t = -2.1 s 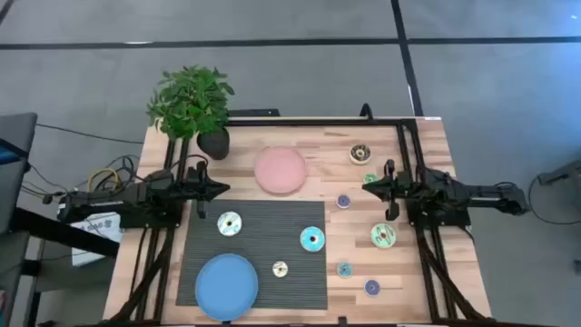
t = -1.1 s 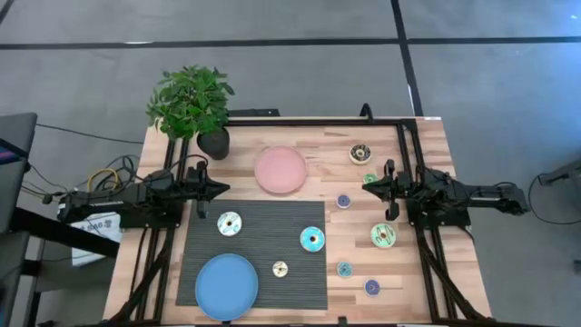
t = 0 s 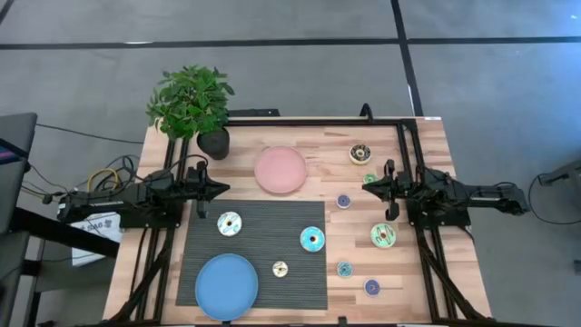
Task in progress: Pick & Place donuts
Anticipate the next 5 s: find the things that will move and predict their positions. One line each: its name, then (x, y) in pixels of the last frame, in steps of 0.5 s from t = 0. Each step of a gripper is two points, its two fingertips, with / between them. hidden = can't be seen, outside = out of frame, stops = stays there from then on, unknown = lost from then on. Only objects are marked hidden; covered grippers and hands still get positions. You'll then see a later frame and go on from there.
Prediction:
robot's left gripper: (230, 188)/(230, 188) (230, 188)/(230, 188) (221, 169)/(221, 169) (226, 156)/(226, 156) (256, 167)/(256, 167) (265, 166)/(267, 172) (243, 182)/(250, 193) (228, 198)/(234, 210) (224, 207)/(228, 219) (226, 209)/(231, 221) (224, 212)/(228, 224)

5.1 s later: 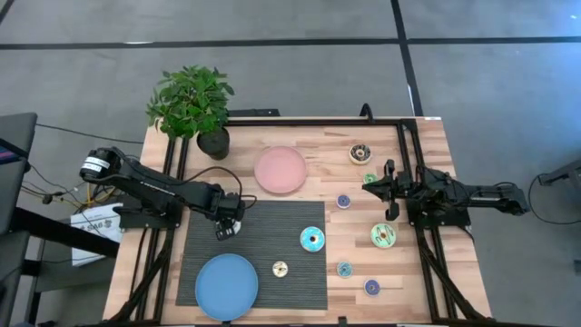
large white donut with blue drizzle: (230, 223) (230, 223) (230, 223) (230, 223) (232, 221) (237, 221) (251, 230) (234, 267) (221, 286) (213, 292) (212, 289)
robot's left gripper: (224, 212)/(228, 224) (226, 209)/(229, 221) (226, 209)/(229, 221) (226, 210)/(229, 219) (226, 211)/(229, 219) (232, 209)/(236, 216) (243, 223)/(249, 230) (224, 261)/(232, 266) (214, 286)/(220, 293) (200, 282)/(206, 290) (203, 281)/(208, 289)

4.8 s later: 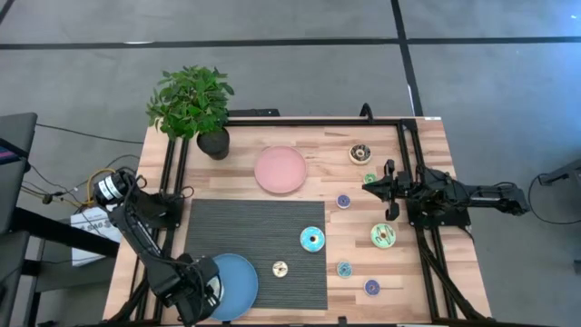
robot's left gripper: (202, 281)/(207, 289) (203, 280)/(208, 289) (202, 271)/(207, 281) (220, 243)/(223, 253) (269, 217)/(270, 226) (295, 200)/(297, 205) (303, 208)/(303, 209) (301, 219)/(301, 219) (268, 203)/(268, 203) (256, 200)/(256, 200) (256, 200)/(256, 200)
robot's right gripper: (362, 186)/(362, 186) (362, 186)/(362, 186) (362, 186)/(362, 186) (362, 186)/(362, 186) (362, 187)/(362, 187) (362, 186)/(362, 186) (362, 187)/(362, 187) (363, 184)/(363, 184) (346, 173)/(346, 173) (367, 172)/(368, 171) (371, 177)/(384, 173)

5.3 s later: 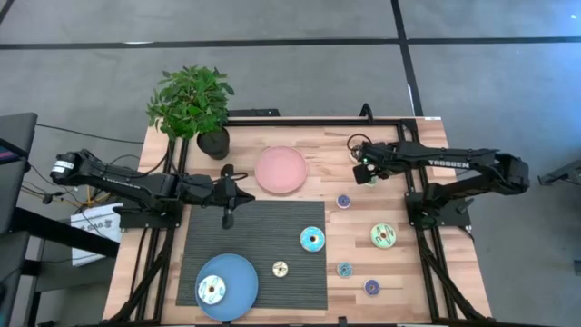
small green donut: (370, 180) (370, 180) (370, 180) (370, 180) (369, 177) (324, 146) (302, 152) (284, 156) stops
robot's right gripper: (364, 175)/(382, 171) (360, 182)/(376, 178) (362, 182)/(376, 179) (365, 183)/(374, 180) (361, 180)/(370, 178) (315, 149)/(322, 146) (288, 156)/(295, 151) (281, 156)/(287, 151) (280, 160)/(288, 153) (280, 160)/(289, 153) (280, 153)/(288, 145)

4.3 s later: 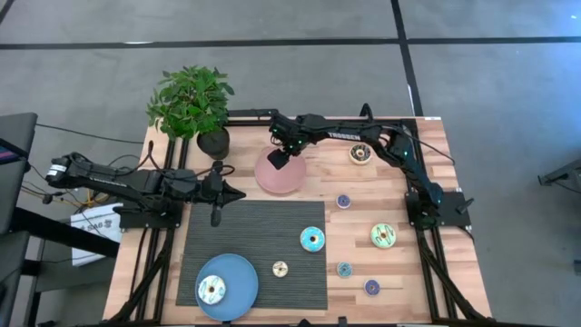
robot's left gripper: (246, 195)/(246, 195) (246, 195)/(246, 195) (247, 195)/(247, 195) (247, 195)/(247, 195) (247, 194)/(247, 194) (247, 194)/(247, 194) (247, 194)/(247, 194) (247, 194)/(247, 194) (247, 194)/(247, 194) (266, 202)/(266, 202) (303, 215)/(303, 215)
robot's right gripper: (280, 160)/(288, 153) (280, 158)/(288, 151) (290, 153)/(297, 144) (321, 163)/(329, 156) (344, 175)/(354, 170) (348, 200)/(358, 195) (347, 207)/(358, 204) (353, 212)/(362, 204) (357, 208)/(362, 202) (360, 202)/(361, 201) (361, 202)/(361, 202)

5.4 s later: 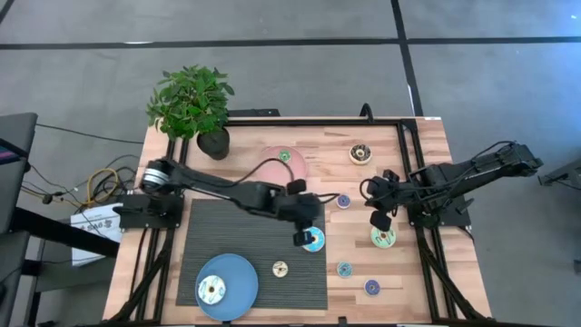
robot's left gripper: (317, 213)/(317, 219) (318, 219)/(320, 231) (315, 224)/(316, 236) (313, 224)/(314, 236) (313, 225)/(314, 236) (313, 222)/(314, 236) (313, 223)/(314, 238) (313, 226)/(314, 241) (314, 226)/(315, 240) stops

